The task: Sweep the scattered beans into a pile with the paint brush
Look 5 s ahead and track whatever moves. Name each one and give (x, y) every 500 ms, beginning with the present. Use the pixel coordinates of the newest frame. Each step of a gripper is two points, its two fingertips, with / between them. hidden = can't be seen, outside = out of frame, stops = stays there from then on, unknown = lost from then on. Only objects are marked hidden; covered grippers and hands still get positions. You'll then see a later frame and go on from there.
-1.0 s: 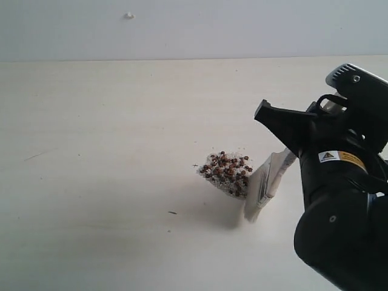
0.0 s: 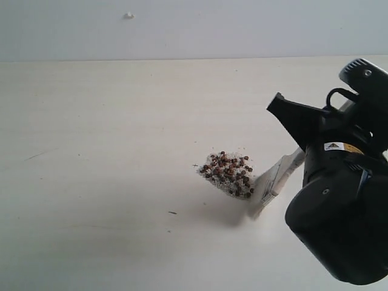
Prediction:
wide paint brush: (287, 164) (283, 172) (273, 164) (285, 152) (311, 179) hidden hidden (304, 127) (273, 121) (264, 126) (265, 125)
robot's right gripper: (325, 111)/(331, 115) (324, 121)/(330, 125) (309, 118)/(315, 122) (320, 95)/(326, 99) (340, 116)/(348, 119) (337, 114)/(346, 114) (320, 95)/(328, 92) (304, 56)/(311, 55) (266, 73)/(271, 72) (265, 71)/(270, 71) (272, 71)/(278, 72)

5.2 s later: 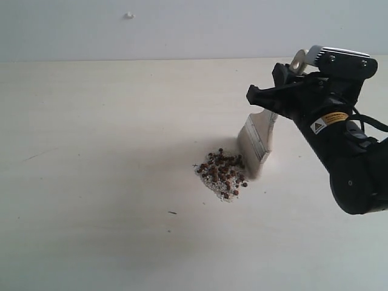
wide paint brush: (266, 124) (287, 103) (347, 112) (336, 161) (321, 190) (323, 182) stops
robot's right gripper: (273, 67)/(279, 68) (298, 41)/(304, 42) (323, 46)/(328, 46) (293, 97)/(297, 98) (286, 132)/(290, 133) (290, 125)/(296, 127) (304, 118)/(320, 122) (353, 98)/(353, 98) outside outside outside

